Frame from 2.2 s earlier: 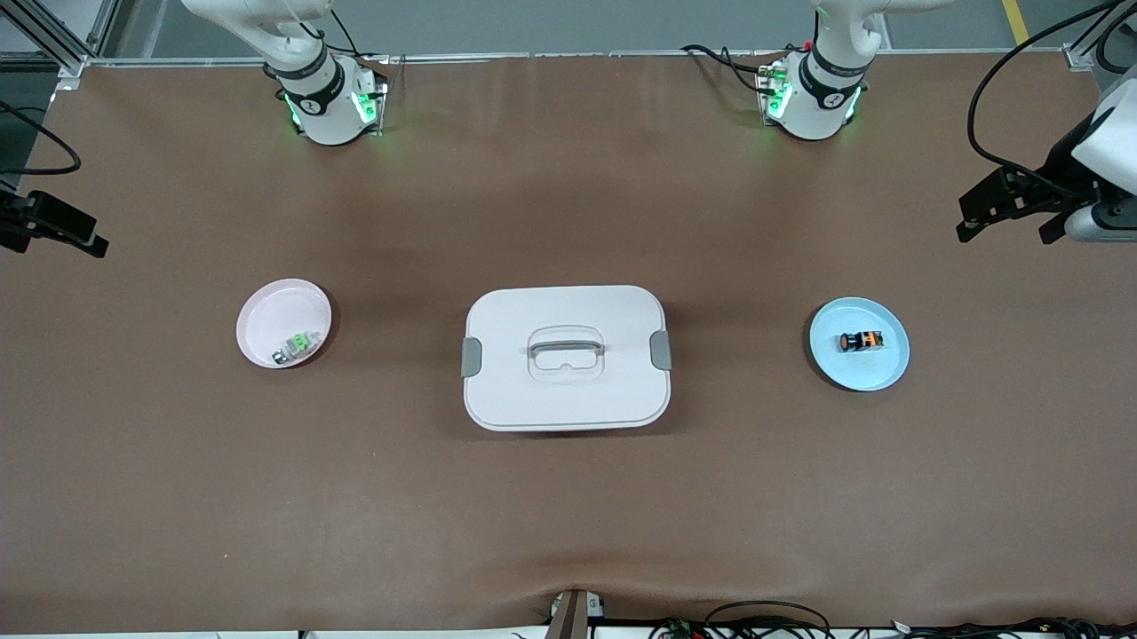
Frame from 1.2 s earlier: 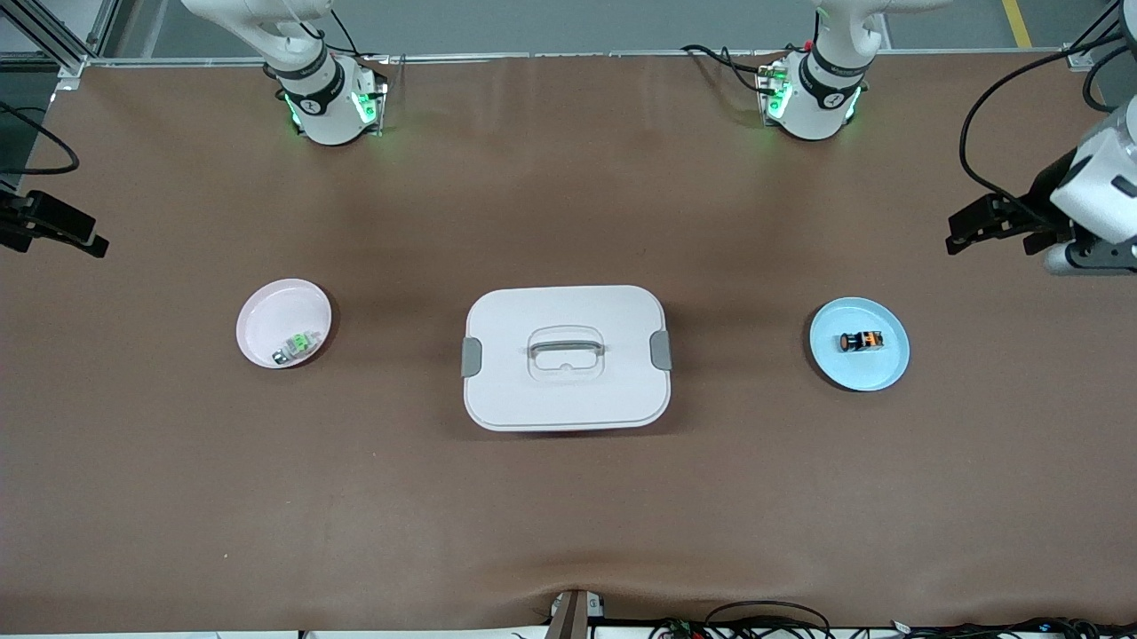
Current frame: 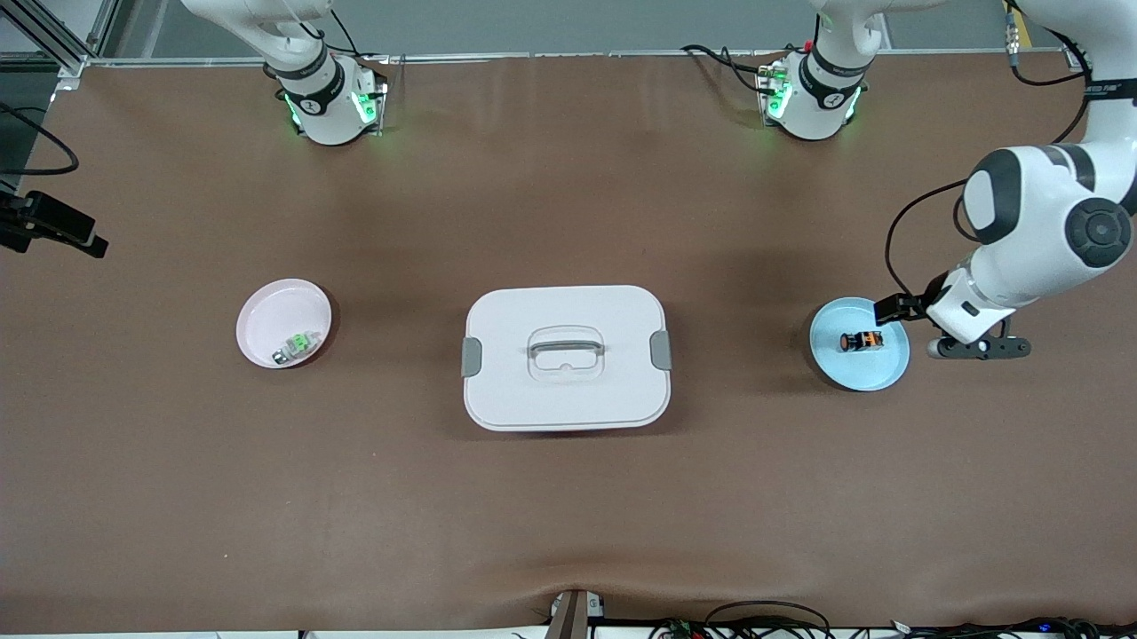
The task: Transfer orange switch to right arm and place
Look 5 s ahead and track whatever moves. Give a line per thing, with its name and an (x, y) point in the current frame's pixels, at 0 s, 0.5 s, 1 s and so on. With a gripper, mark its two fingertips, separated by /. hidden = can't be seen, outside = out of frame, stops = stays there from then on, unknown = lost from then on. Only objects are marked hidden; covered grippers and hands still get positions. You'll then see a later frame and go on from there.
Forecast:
orange and black switch: (862, 341) (862, 341) (862, 341) (862, 341) (862, 341) (860, 341) (865, 324) (870, 305) (852, 286) (775, 269) (700, 254)
robot's left gripper: (880, 321)/(931, 319) (855, 331)/(902, 330) (843, 337)/(888, 337) (838, 339)/(882, 339) (837, 341)/(880, 341) (842, 342)/(875, 342) (845, 347)/(879, 346) (867, 320)/(903, 314) (852, 286)/(890, 272) (763, 274)/(793, 246) (684, 268)/(706, 232)

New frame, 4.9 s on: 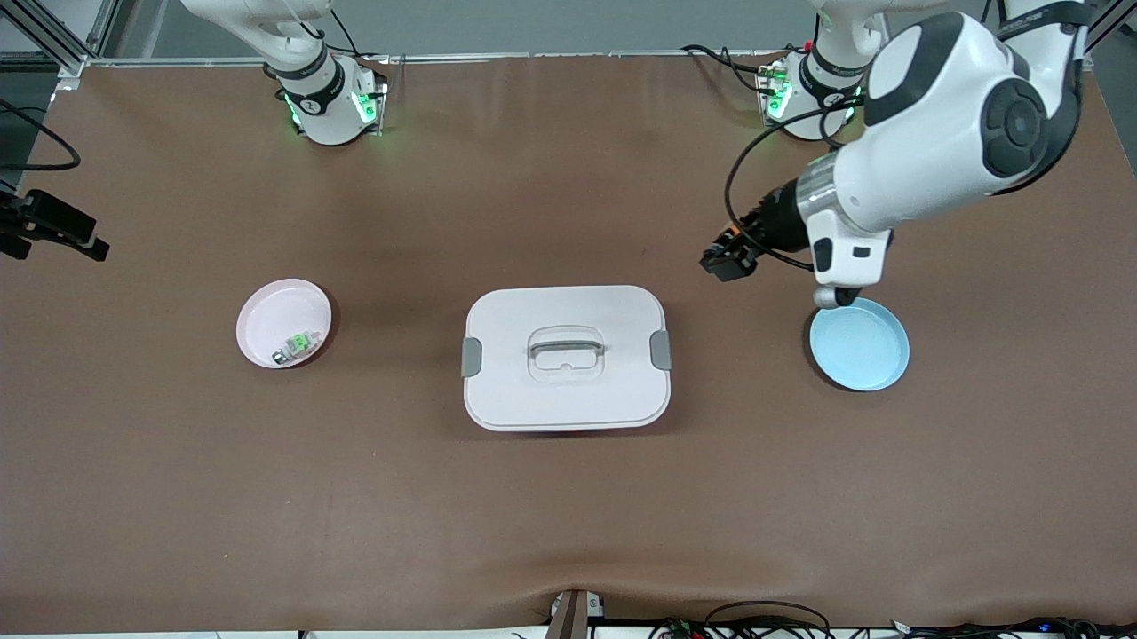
orange and black switch: (719, 257) (651, 247) (582, 236) (522, 227) stops
robot's left gripper: (706, 271)/(730, 237) (628, 260)/(645, 220) (555, 263)/(560, 221) (516, 271)/(513, 228) stops
robot's right gripper: (30, 252)/(103, 254) (39, 242)/(110, 241) (64, 247)/(125, 239) (199, 243)/(235, 231) (309, 224)/(342, 207) (398, 232)/(432, 215) (456, 251)/(493, 236) (480, 261)/(518, 247) (500, 258)/(537, 243) stops

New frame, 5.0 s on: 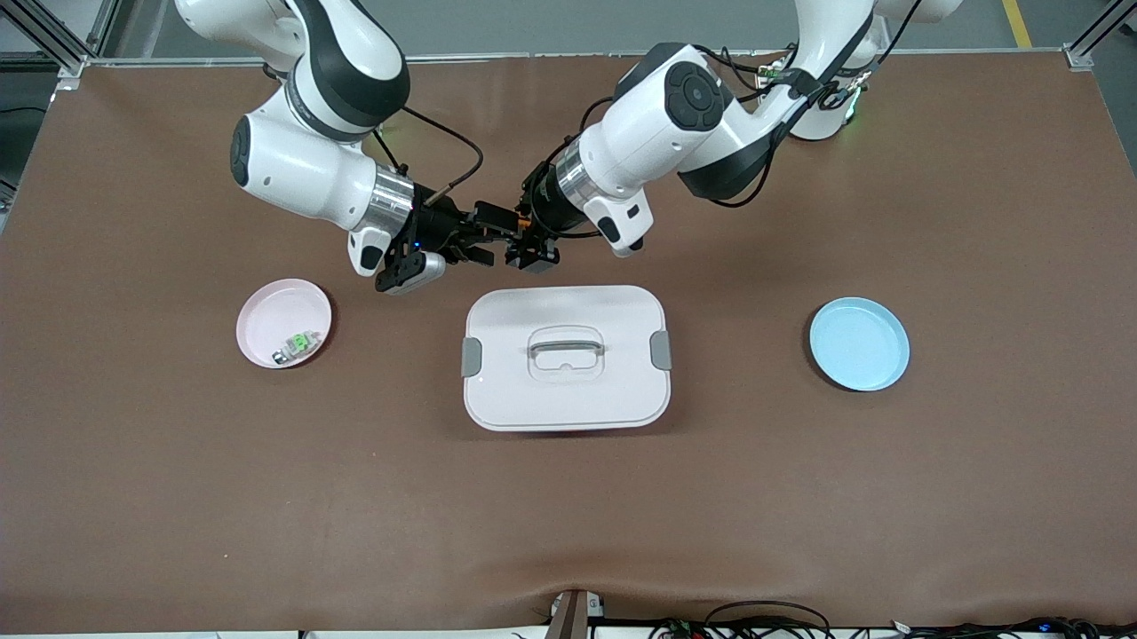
orange and black switch: (519, 225) (513, 224) (510, 224) (500, 237) (461, 263) (370, 275) (274, 280) (208, 289) (199, 293) (217, 293) (240, 298)
robot's left gripper: (513, 271)/(513, 230) (507, 267)/(508, 226) (505, 268)/(506, 227) (512, 283)/(511, 227) (519, 296)/(534, 246) (604, 303)/(646, 269) (780, 345)/(829, 318) (918, 324)/(976, 309) (966, 281)/(1034, 278) (991, 265)/(1059, 259) (995, 259)/(1060, 250)
robot's right gripper: (495, 259)/(533, 243) (508, 247)/(528, 237) (509, 246)/(525, 238) (501, 254)/(517, 246) (465, 267)/(485, 254) (364, 282)/(382, 264) (274, 287)/(290, 265) (195, 303)/(206, 280) (197, 302)/(208, 281) (217, 303)/(229, 284) (242, 310)/(251, 292)

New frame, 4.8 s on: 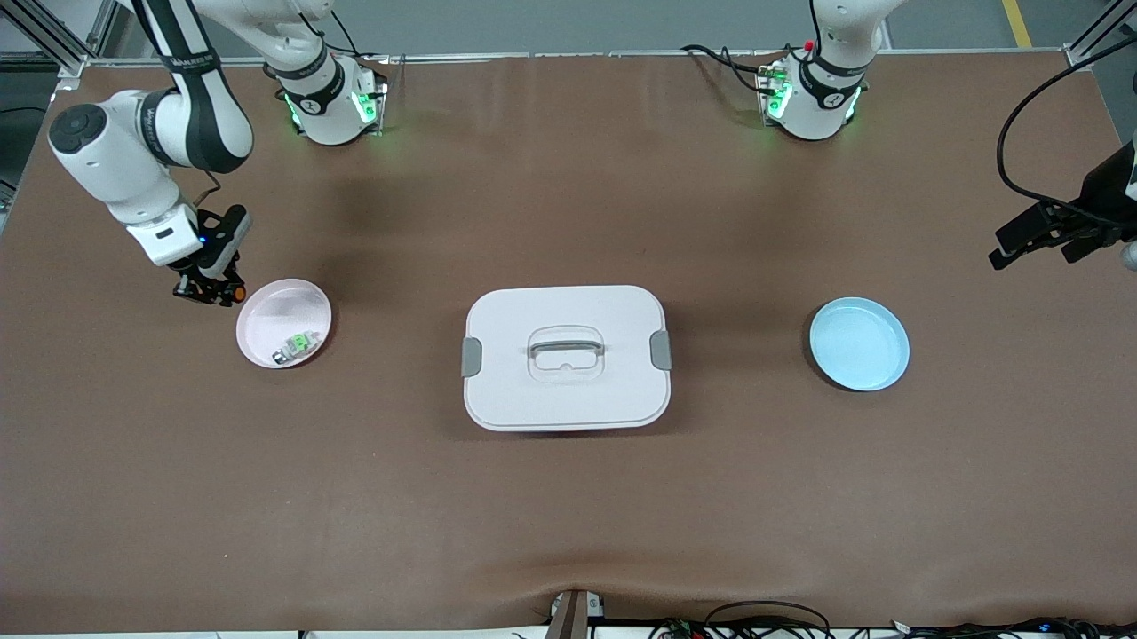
orange and black switch: (227, 293) (258, 305) (273, 308) (282, 307) stops
robot's left gripper: (997, 263)/(1063, 255) (995, 259)/(1058, 250) (981, 259)/(1042, 252) (978, 256)/(1039, 249) (978, 257)/(1039, 249) (998, 258)/(1063, 252) (980, 258)/(1051, 255) (968, 254)/(1042, 253) (971, 231)/(1046, 230) stops
robot's right gripper: (226, 304)/(236, 286) (259, 316)/(267, 298) (271, 320)/(278, 303) (285, 319)/(292, 302) (288, 318)/(295, 301) (286, 323)/(298, 295) (282, 327)/(299, 291) (278, 327)/(295, 288) (258, 319)/(284, 280) (249, 314)/(293, 287) (231, 295)/(281, 283)

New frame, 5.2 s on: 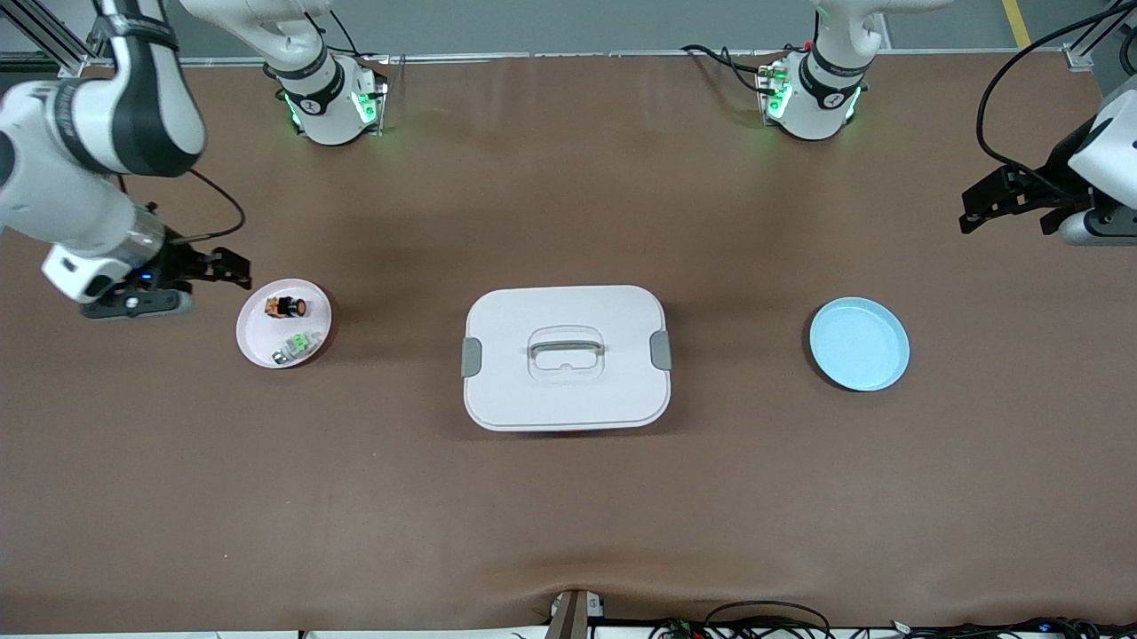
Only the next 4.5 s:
robot's right gripper: (192, 291)/(246, 285) (99, 293)/(162, 290) (8, 289)/(86, 289) (16, 263)/(91, 263) (21, 252)/(94, 250) (25, 247)/(94, 245) (11, 245)/(84, 244) outside/(69, 246) stops

